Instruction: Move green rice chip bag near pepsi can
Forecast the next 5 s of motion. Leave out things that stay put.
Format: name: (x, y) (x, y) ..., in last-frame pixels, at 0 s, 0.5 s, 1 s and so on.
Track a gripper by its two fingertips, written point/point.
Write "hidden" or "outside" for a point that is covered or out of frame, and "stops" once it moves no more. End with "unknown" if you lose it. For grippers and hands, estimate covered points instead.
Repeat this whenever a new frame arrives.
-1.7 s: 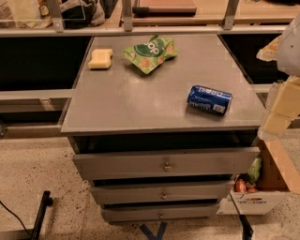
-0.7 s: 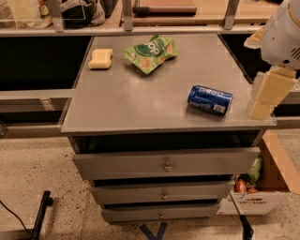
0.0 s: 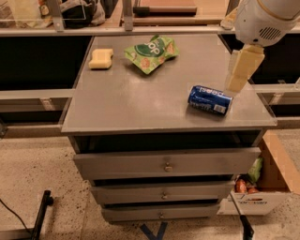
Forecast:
robot gripper: (229, 94)/(221, 24) (214, 80)/(208, 14) (203, 75)/(197, 12) (194, 73)/(188, 13) (187, 68)/(181, 12) (182, 63)/(179, 7) (176, 62)/(173, 7) (170, 64)/(167, 9) (165, 66)/(163, 12) (161, 68)/(159, 15) (157, 68)/(157, 20)

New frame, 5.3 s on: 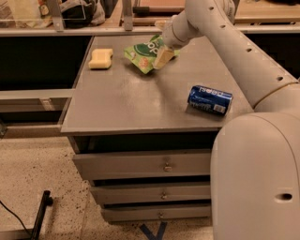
green rice chip bag: (151, 53) (150, 53) (150, 52) (150, 51) (150, 51) (154, 51) (158, 52) (167, 51) (173, 54) (178, 60) (183, 67)
robot gripper: (155, 67)/(155, 24) (153, 67)/(152, 31) (151, 65)/(150, 36) (151, 61)/(150, 39) (152, 56)/(150, 40) (156, 54)/(154, 39) (160, 53)/(158, 38) (169, 53)/(167, 37) (176, 56)/(174, 40) (181, 61)/(179, 45) (186, 68)/(184, 52)

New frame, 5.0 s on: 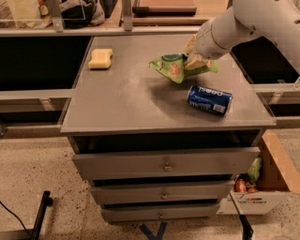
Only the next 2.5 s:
green rice chip bag: (183, 67) (184, 71) (184, 73) (182, 72) (183, 80) (183, 80)
robot gripper: (186, 68)/(184, 52) (186, 72)/(184, 55) (187, 75)/(185, 58) (186, 77)/(183, 49) (189, 95)/(184, 34) (188, 91)/(183, 29)

